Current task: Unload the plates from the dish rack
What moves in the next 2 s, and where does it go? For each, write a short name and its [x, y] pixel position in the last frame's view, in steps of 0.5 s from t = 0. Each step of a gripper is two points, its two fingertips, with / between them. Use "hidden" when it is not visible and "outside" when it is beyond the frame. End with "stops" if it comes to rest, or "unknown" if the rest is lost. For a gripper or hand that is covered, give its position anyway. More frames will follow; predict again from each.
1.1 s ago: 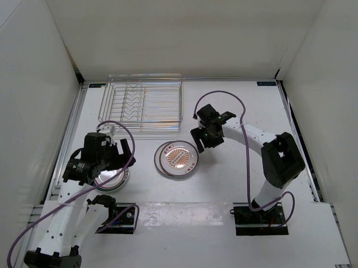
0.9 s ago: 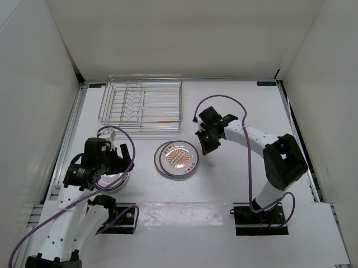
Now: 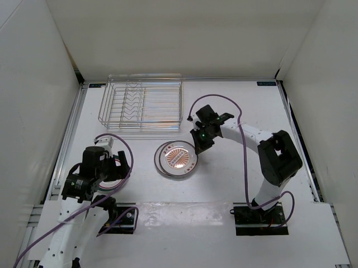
robot's right gripper: [196, 153]/[196, 153] [205, 160]/[206, 160] [192, 150]/[195, 148] [199, 144]/[214, 136] [228, 147]/[246, 139]

